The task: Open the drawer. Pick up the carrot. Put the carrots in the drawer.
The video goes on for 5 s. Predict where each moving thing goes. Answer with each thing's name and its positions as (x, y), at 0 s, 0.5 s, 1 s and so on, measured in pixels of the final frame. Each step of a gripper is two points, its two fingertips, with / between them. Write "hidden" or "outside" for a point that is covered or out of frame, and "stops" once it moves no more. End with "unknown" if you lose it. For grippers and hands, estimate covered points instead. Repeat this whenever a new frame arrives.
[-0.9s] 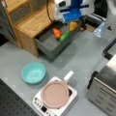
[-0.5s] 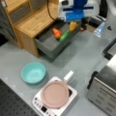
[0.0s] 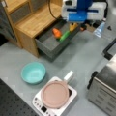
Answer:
gripper: (74, 24)/(90, 25) (78, 26)/(93, 28) (75, 28)/(91, 32) (75, 31)/(89, 35) (74, 32)/(88, 37) (73, 34)/(87, 40) (74, 36)/(87, 42) (76, 39)/(88, 46) (75, 40)/(87, 47) (74, 40)/(85, 46) (73, 40)/(85, 46)

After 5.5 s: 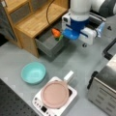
gray fabric drawer: (56, 36) (54, 35) (53, 34) (53, 34) (52, 33) (51, 32) (49, 31) (48, 31) stops
orange toy carrot: (56, 33) (54, 32) (53, 32) (53, 32) (52, 31) (51, 30) (49, 29) (48, 29) stops
green toy cucumber: (63, 35) (61, 34) (60, 33) (60, 33) (59, 33) (58, 31) (56, 30) (55, 30) stops
gripper: (72, 39)/(83, 45) (70, 37)/(82, 44) (70, 37)/(81, 43) (69, 35)/(80, 42) (68, 34)/(79, 41) (64, 32)/(75, 39) (63, 31)/(74, 38) (63, 31)/(73, 38) (62, 31)/(73, 37) (62, 31)/(73, 37) (67, 31)/(79, 37)

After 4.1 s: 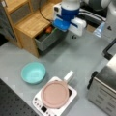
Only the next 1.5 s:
gripper: (62, 31)/(73, 37) (62, 31)/(73, 37) (69, 32)/(81, 38) (76, 35)/(89, 41)

